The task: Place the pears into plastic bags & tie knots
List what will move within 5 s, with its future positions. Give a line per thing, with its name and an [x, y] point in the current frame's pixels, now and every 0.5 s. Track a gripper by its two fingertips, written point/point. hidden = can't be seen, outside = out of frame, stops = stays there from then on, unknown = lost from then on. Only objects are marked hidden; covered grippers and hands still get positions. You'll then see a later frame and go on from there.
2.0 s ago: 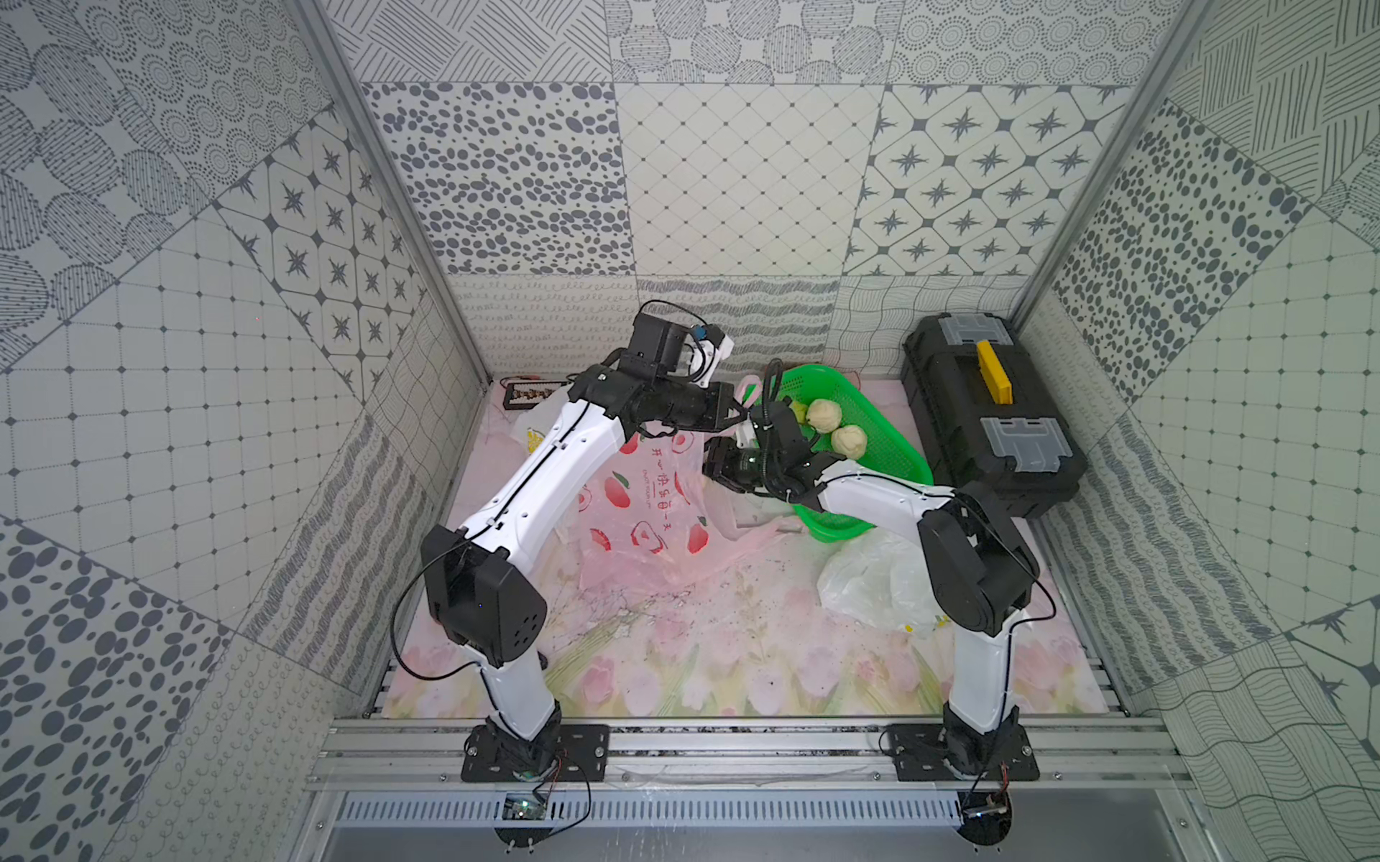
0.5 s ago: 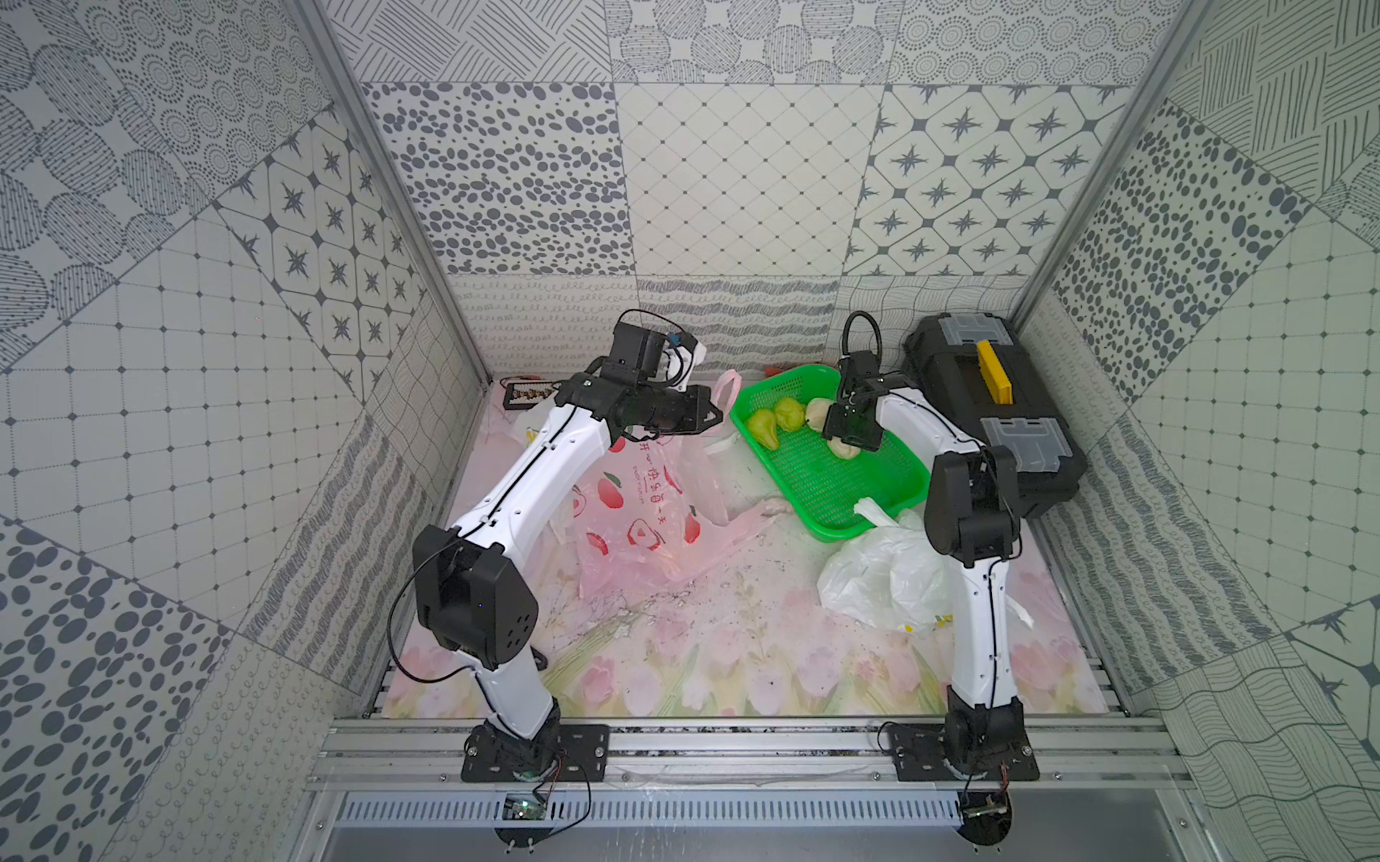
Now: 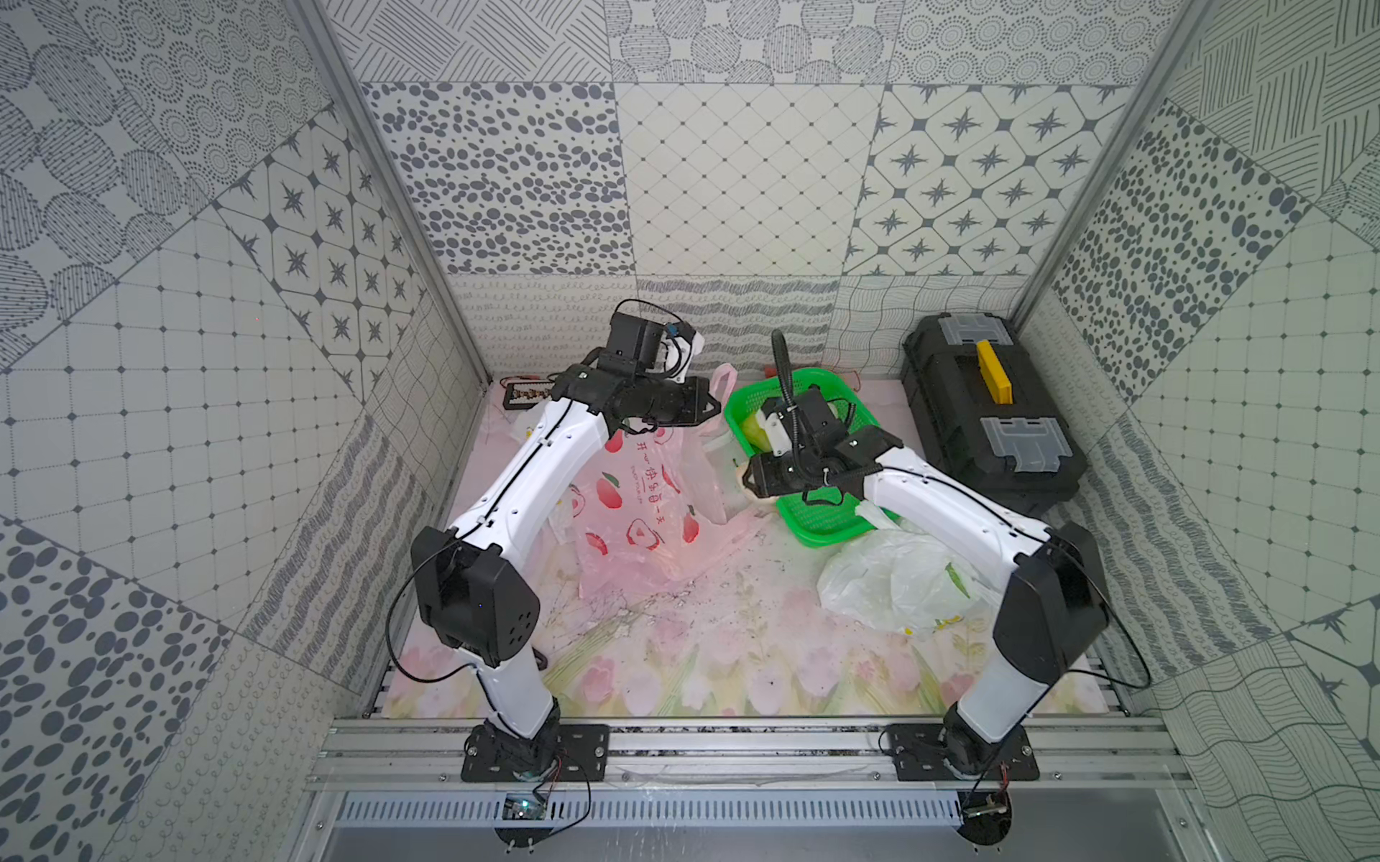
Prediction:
pale yellow pear: [753, 481] [686, 496] [696, 503] [702, 510] [703, 513] [696, 513] [688, 499] [677, 493] [671, 498] stops
robot's left gripper: [721, 409]/[721, 409] [726, 413]/[726, 413] [717, 418]/[717, 418] [711, 415]/[711, 415] [711, 417]/[711, 417] [710, 421]/[710, 421] [709, 422]/[709, 422] [706, 424]/[706, 424] [705, 427]/[705, 427] [692, 428]/[692, 428] [689, 429]/[689, 429]
robot's right gripper: [748, 480]/[772, 476] [674, 488]/[692, 494] [691, 467]/[717, 479] [691, 515]/[723, 517] [698, 512]/[727, 509] [688, 519]/[713, 516] [700, 515]/[712, 513] [684, 463]/[694, 461] [654, 472]/[662, 471] [717, 487]/[746, 496] [752, 484]/[786, 497]

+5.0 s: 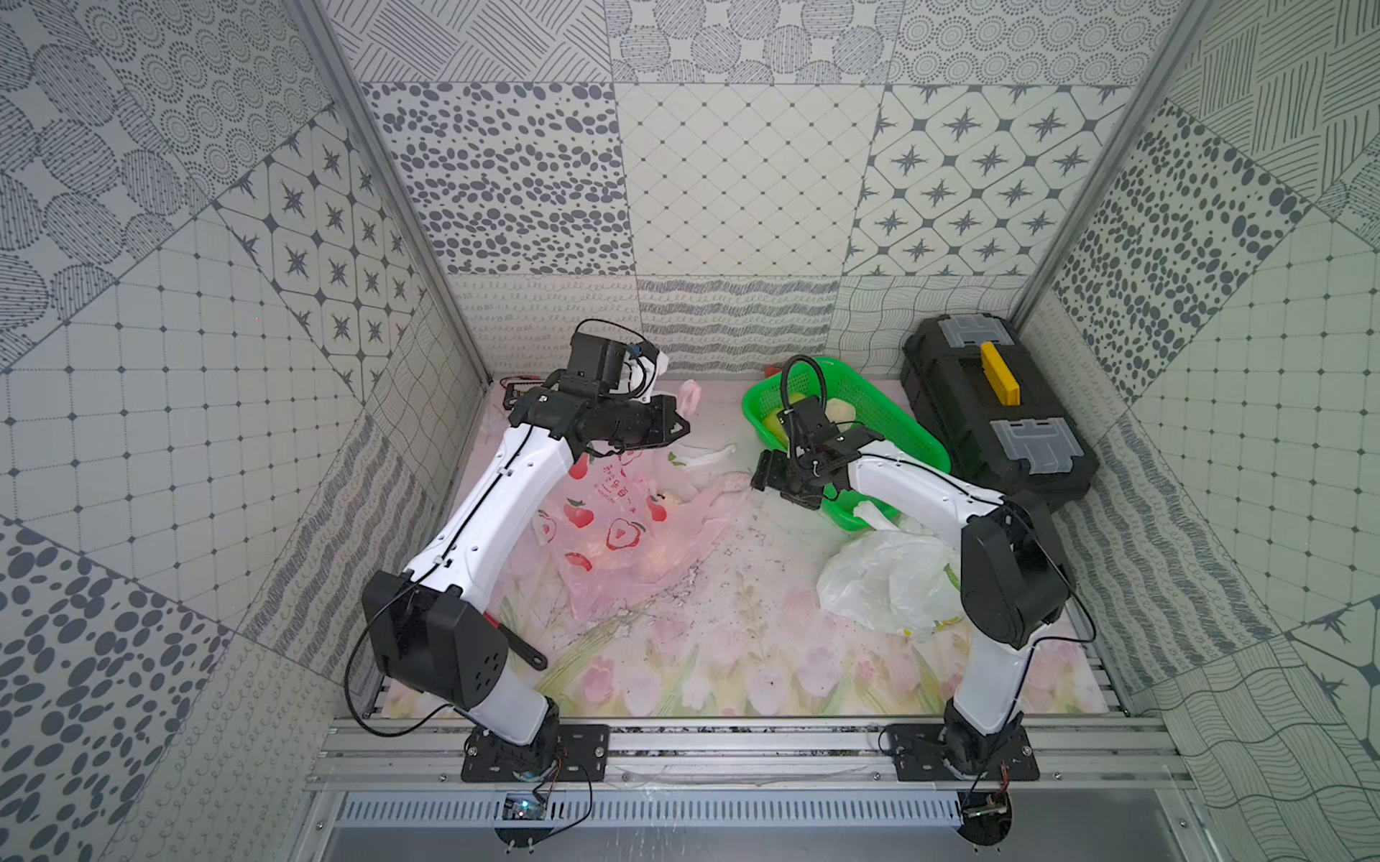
pink fruit-print plastic bag: [636, 517] [636, 517] [685, 496] [722, 485] [740, 493] [746, 500] [746, 500] [751, 498] [758, 500] [754, 493] [748, 487]
robot's left gripper: [689, 429]/[689, 429] [686, 430]/[686, 430] [650, 416]/[650, 416] [627, 430]/[627, 430] [671, 448]/[671, 448] [689, 440]/[689, 440] [699, 446]/[699, 446] [681, 438]/[707, 448] [709, 432]/[725, 445] [715, 429]/[715, 429] [701, 429]/[701, 429]
robot's right gripper: [752, 484]/[786, 497] [721, 482]/[737, 490] [723, 427]/[724, 427] [779, 367]/[779, 367] [790, 384]/[810, 385] [698, 401]/[731, 385] [677, 408]/[684, 405] [690, 396]/[690, 395] [680, 399]/[680, 399] [723, 378]/[730, 382] [781, 420]/[814, 417]

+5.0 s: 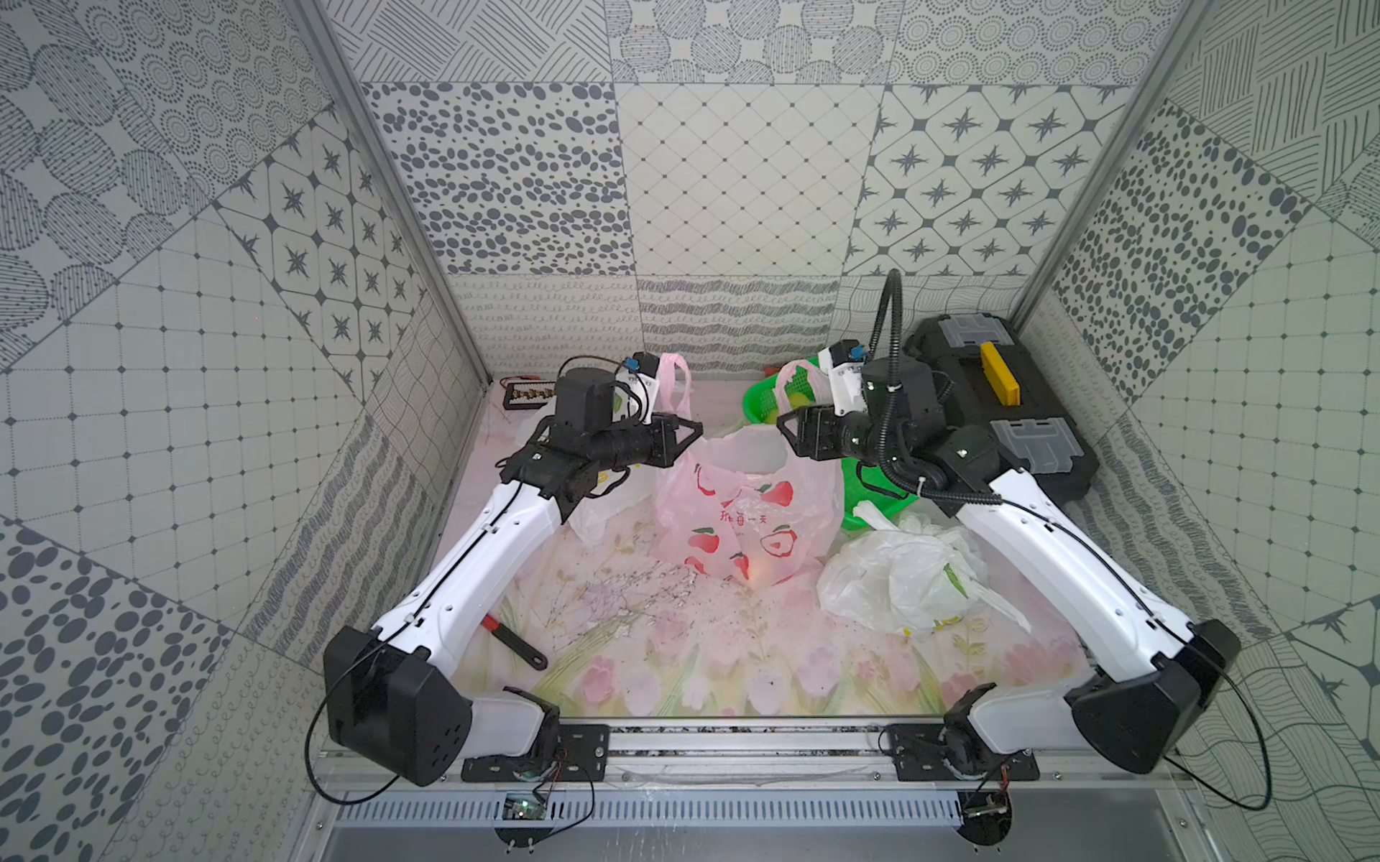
pink fruit-print plastic bag: [748, 487] [744, 491] [735, 485] [734, 486] [732, 486] [731, 487] [729, 485] [728, 490] [730, 502] [735, 512] [737, 513]
robot's left gripper: [701, 429]/[701, 429] [700, 436]/[700, 436] [679, 449]/[679, 449] [683, 451]/[683, 451] [687, 450]/[687, 450] [686, 452]/[686, 452] [689, 455]/[689, 455] [687, 452]/[687, 452] [720, 465]/[722, 465] [722, 491]/[733, 498] [720, 479]/[729, 489]
robot's right gripper: [781, 420]/[814, 417] [768, 420]/[777, 417] [813, 407]/[814, 407] [795, 404]/[796, 404] [795, 420]/[822, 412] [761, 424]/[806, 403] [755, 417]/[783, 401] [767, 422]/[768, 422] [741, 483]/[741, 482] [746, 478]/[746, 477] [731, 480]/[731, 480]

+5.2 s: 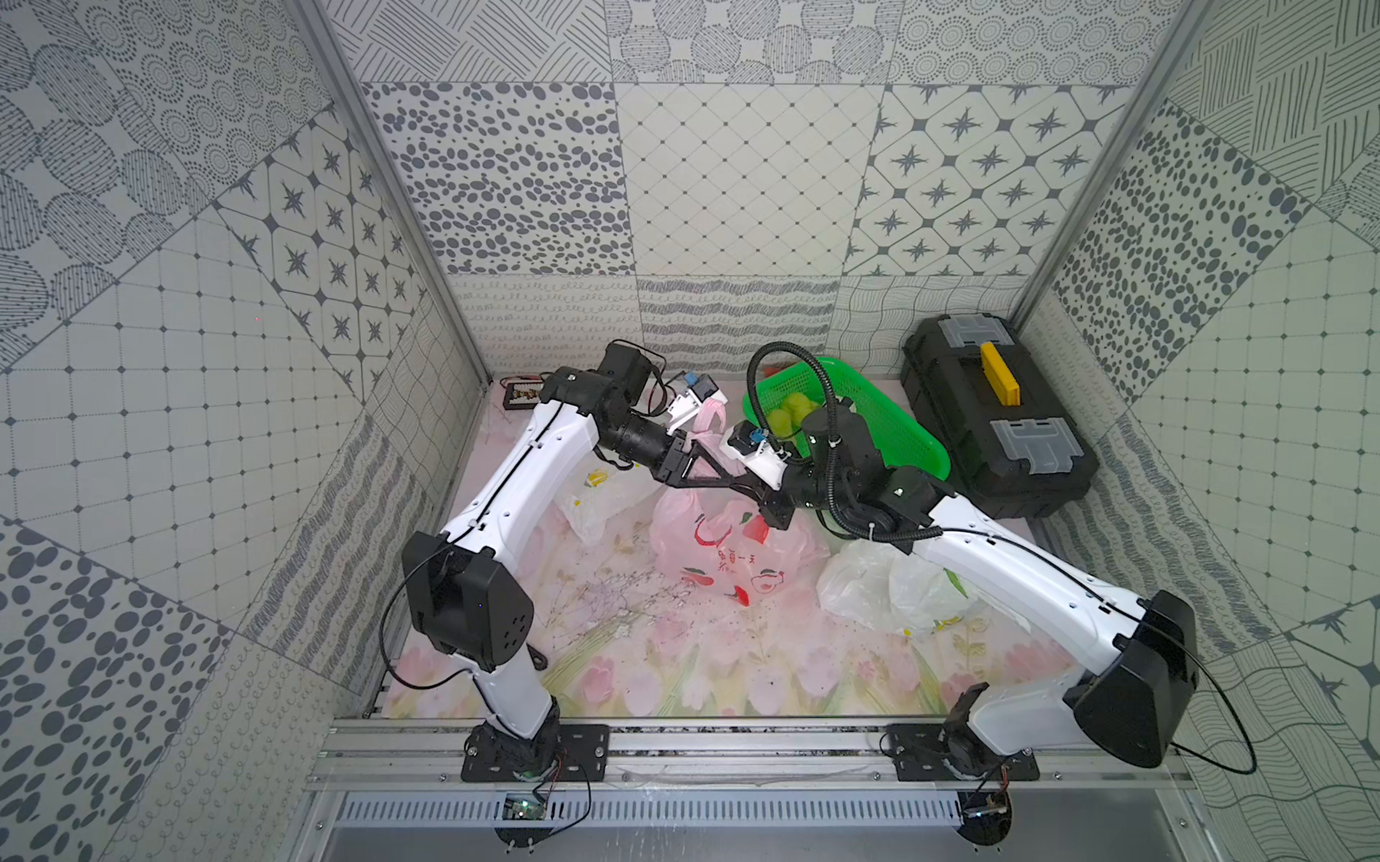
robot's right gripper: [727, 484]/[728, 482] [739, 467]/[751, 450] [722, 460]/[722, 459] [709, 459]/[709, 459] [710, 449]/[711, 449] [714, 444]/[715, 444] [730, 414]/[742, 416] [723, 409]/[730, 408] [746, 428]/[746, 428] [767, 430]/[768, 430] [739, 493]/[740, 493]

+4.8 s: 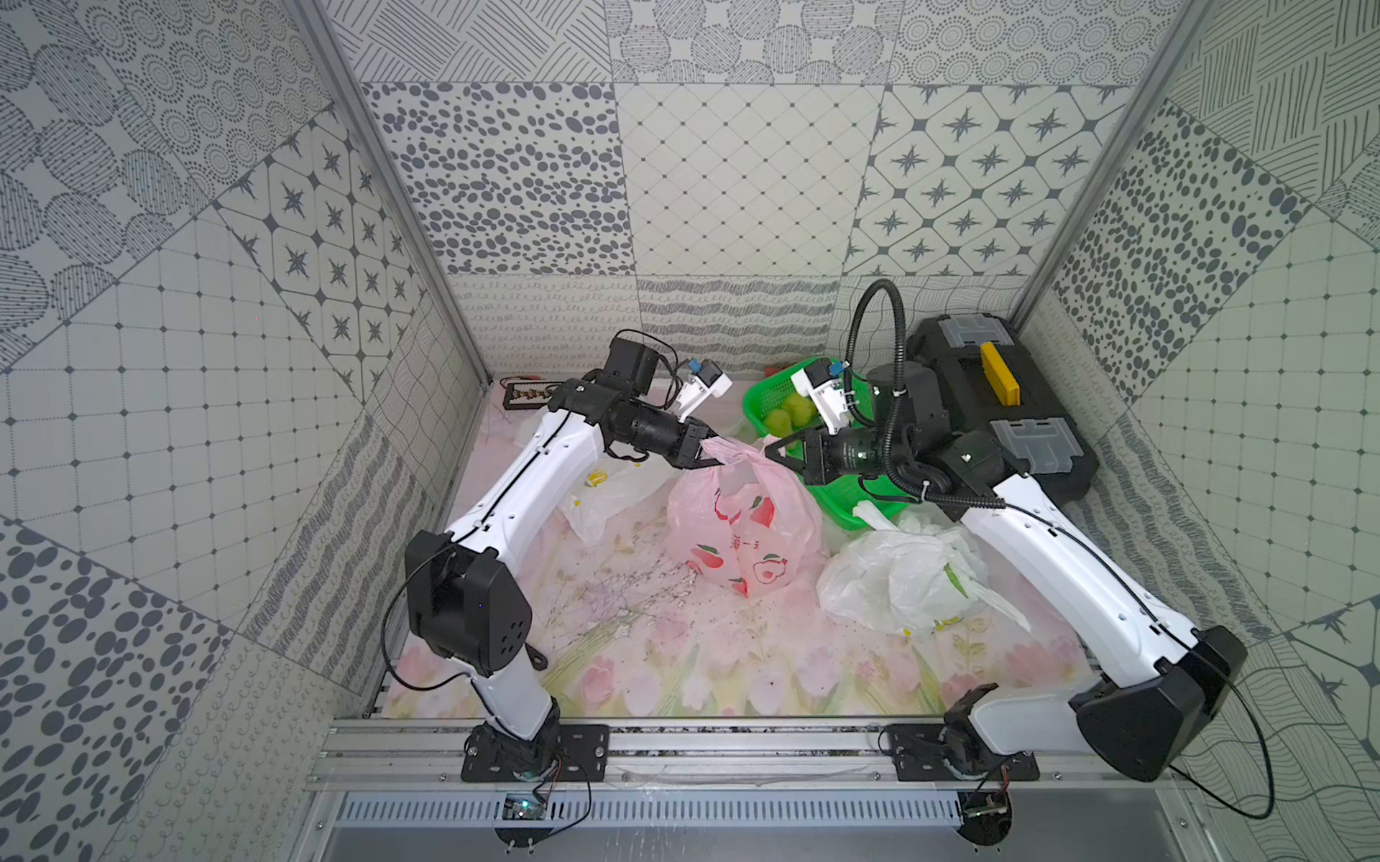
robot's left gripper: [736, 458]/[736, 458] [728, 465]/[729, 465] [701, 482]/[711, 486] [716, 474]/[718, 475] [717, 471]/[725, 472] [727, 474]/[729, 474] [725, 477]/[725, 477] [723, 476]/[723, 476] [723, 469]/[723, 469] [723, 469]/[727, 470] [727, 469]/[734, 470]
robot's right gripper: [765, 454]/[766, 454] [731, 480]/[731, 480] [729, 468]/[729, 468] [722, 480]/[722, 479] [714, 491]/[715, 490] [712, 497]/[717, 492] [748, 473]/[764, 454] [769, 480]/[787, 462] [761, 487]/[762, 486] [724, 500]/[725, 500] [718, 500]/[718, 500]

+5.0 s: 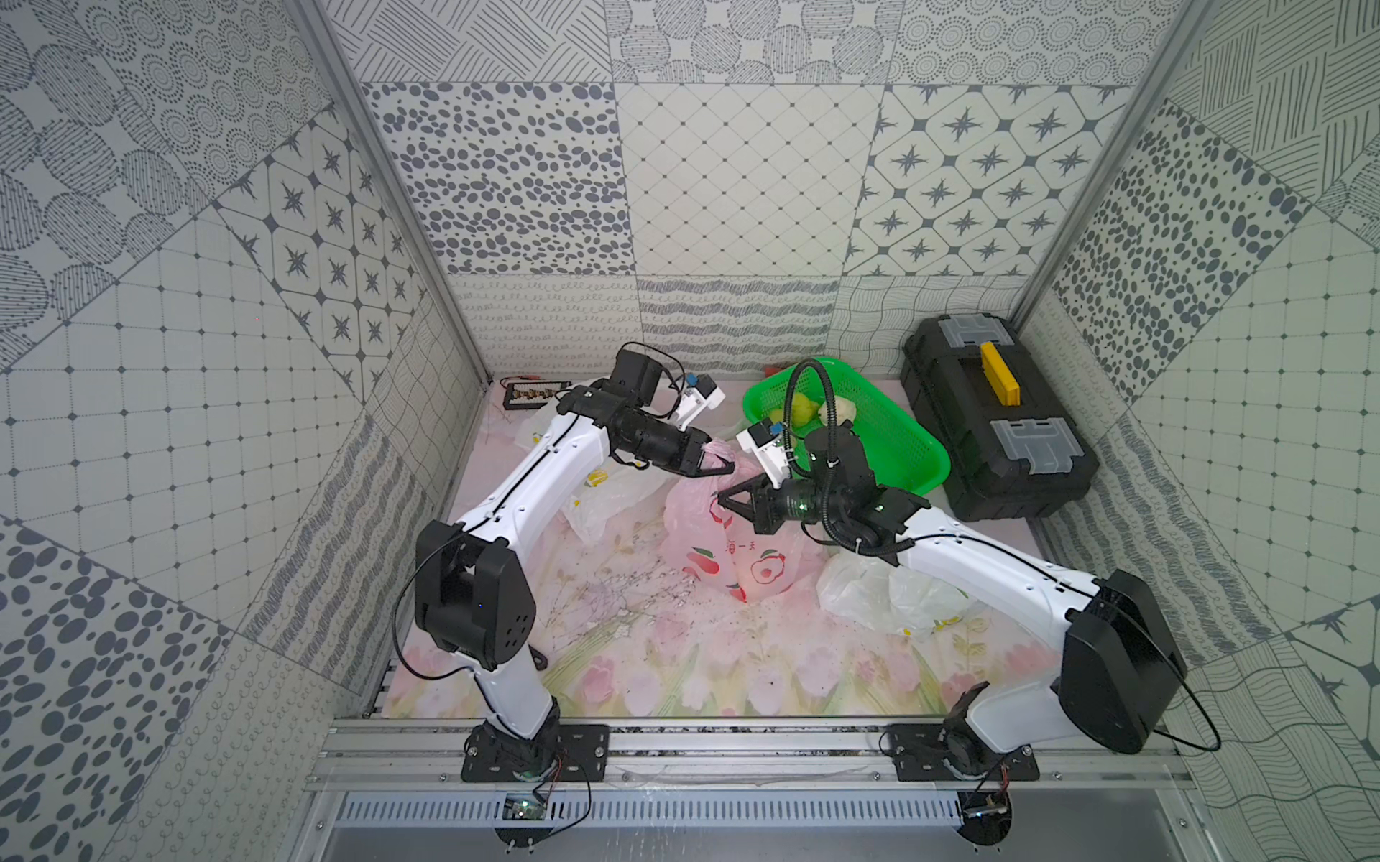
pink fruit-print plastic bag: [742, 526] [746, 526] [748, 524] [748, 524] [746, 525] [746, 528] [746, 527] [746, 527] [746, 526] [733, 526] [710, 521]
robot's left gripper: [727, 469]/[734, 470] [739, 478]/[742, 479] [737, 477]/[737, 477] [737, 475]/[737, 475] [734, 478]/[745, 483] [737, 483]/[747, 487] [738, 479]/[738, 479] [743, 481]/[743, 481] [740, 478]/[744, 481] [733, 498]/[742, 505] [724, 501]/[737, 517]
robot's right gripper: [718, 500]/[718, 500] [723, 500]/[723, 500] [765, 481]/[780, 468] [771, 490]/[779, 482] [741, 502]/[742, 502] [731, 503]/[731, 503] [755, 502]/[772, 487] [739, 498]/[762, 467] [736, 485]/[742, 478] [725, 461]/[726, 460] [718, 433]/[719, 433]

